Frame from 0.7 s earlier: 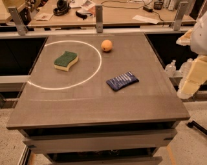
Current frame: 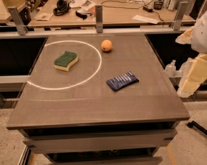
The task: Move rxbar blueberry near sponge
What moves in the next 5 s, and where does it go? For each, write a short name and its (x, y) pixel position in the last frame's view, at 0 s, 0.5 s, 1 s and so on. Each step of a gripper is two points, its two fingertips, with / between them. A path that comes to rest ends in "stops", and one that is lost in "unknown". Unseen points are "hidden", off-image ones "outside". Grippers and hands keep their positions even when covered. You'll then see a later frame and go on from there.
robot gripper: (176, 41)/(182, 96) (166, 47)/(177, 97) (156, 54)/(172, 98) (147, 58)/(167, 98) (142, 58)/(162, 96) (136, 59)/(156, 94) (126, 59)/(147, 92) (116, 60)/(138, 89) (114, 62)/(136, 91) (115, 66)/(136, 93) (117, 72)/(133, 93)

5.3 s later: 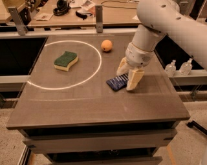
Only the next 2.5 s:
blue rxbar blueberry snack bar: (123, 81) (124, 83) (123, 80) (118, 69) (112, 60) (107, 54)
robot gripper: (117, 74)/(129, 90) (119, 77)/(127, 87) (119, 74)/(125, 84) (115, 62)/(120, 75) (110, 53)/(113, 65) (106, 48)/(109, 60)

